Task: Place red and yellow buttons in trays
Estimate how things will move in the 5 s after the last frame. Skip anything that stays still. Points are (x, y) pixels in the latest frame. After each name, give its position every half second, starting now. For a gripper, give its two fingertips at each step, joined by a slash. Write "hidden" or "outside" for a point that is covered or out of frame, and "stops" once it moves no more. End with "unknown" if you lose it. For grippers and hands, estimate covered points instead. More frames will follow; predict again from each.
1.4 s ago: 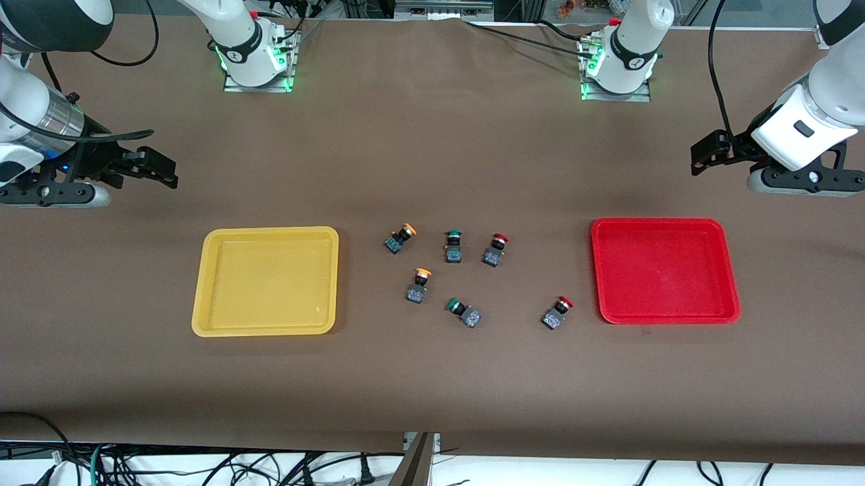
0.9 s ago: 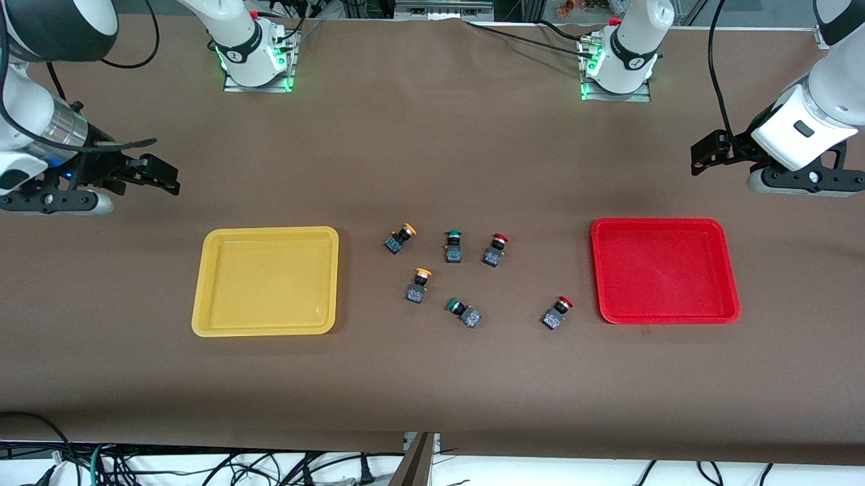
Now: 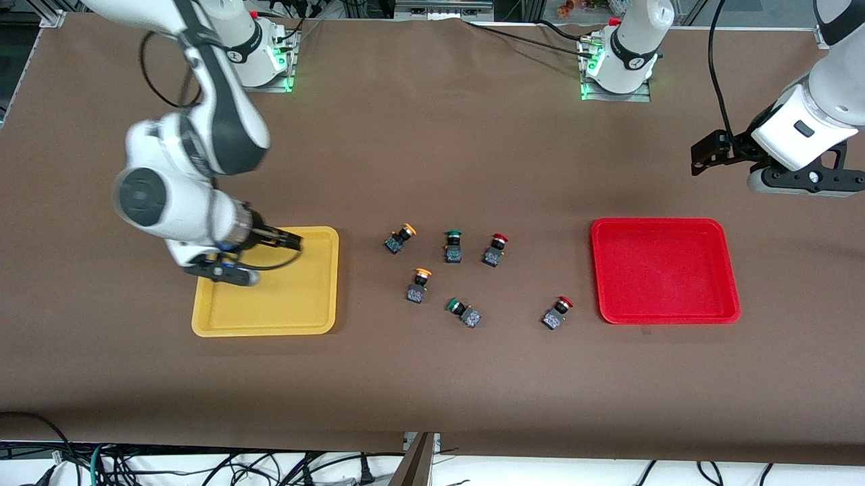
yellow-capped push button: (400, 239) (400, 239) (400, 239) (402, 241) (354, 244) (286, 253) (266, 261) hidden hidden (266, 261) (266, 261)
yellow-capped push button: (419, 285) (419, 285) (419, 285) (419, 285) (419, 285) (419, 285) (419, 285) (419, 285) (419, 285) (419, 285) (395, 286)
robot's left gripper: (694, 170)/(748, 173) (694, 170)/(748, 173) (694, 170)/(748, 173) (694, 170)/(748, 173) (691, 170)/(745, 173) (602, 197)/(648, 207) (559, 277)/(599, 293) (551, 312)/(584, 333) (536, 311)/(568, 331) (535, 307)/(565, 326) (538, 315)/(552, 324)
robot's right gripper: (259, 236)/(297, 245) (355, 241)/(383, 262) (384, 232)/(406, 256) (395, 235)/(407, 250) (364, 241)/(377, 251) (273, 253)/(289, 260) (249, 257)/(278, 268) (309, 265)/(338, 283) (390, 282)/(417, 298) (413, 277)/(438, 290) (403, 283)/(416, 290)

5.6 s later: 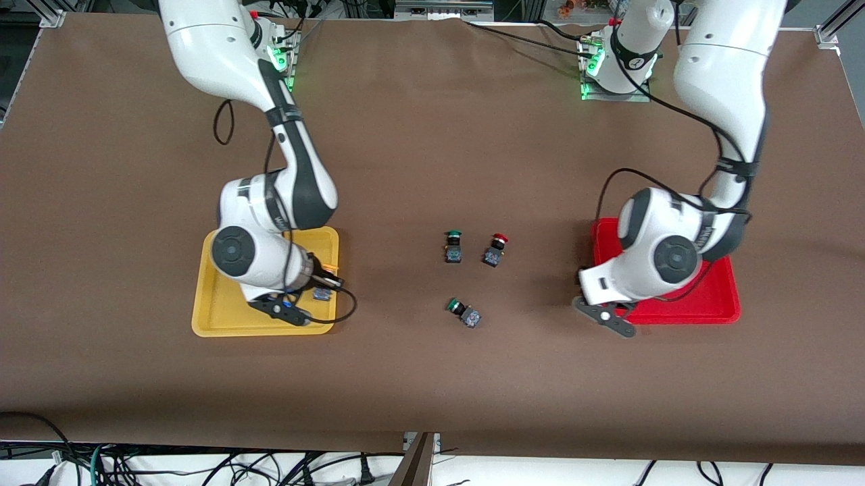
yellow-capped push button: (324, 283) (303, 263) stops
red-capped push button: (495, 250) (495, 250) (495, 250) hidden hidden hidden hidden hidden hidden (666, 283) (666, 283)
robot's left gripper: (587, 289)/(601, 298) (628, 283)/(641, 292) (571, 268)/(603, 287) (493, 247)/(527, 262) (481, 251)/(513, 265) (482, 254)/(496, 260) (535, 258)/(550, 265) (646, 270)/(660, 281) (660, 276)/(678, 291) (658, 257)/(691, 286) (700, 200)/(749, 222)
robot's right gripper: (320, 275)/(335, 281) (296, 258)/(316, 267) (267, 254)/(301, 267) (219, 221)/(262, 227) (152, 178)/(200, 178) (118, 176)/(167, 175) (112, 183)/(163, 182) (110, 190)/(162, 189) (119, 190)/(172, 188) (123, 192)/(175, 189) (126, 193)/(178, 191)

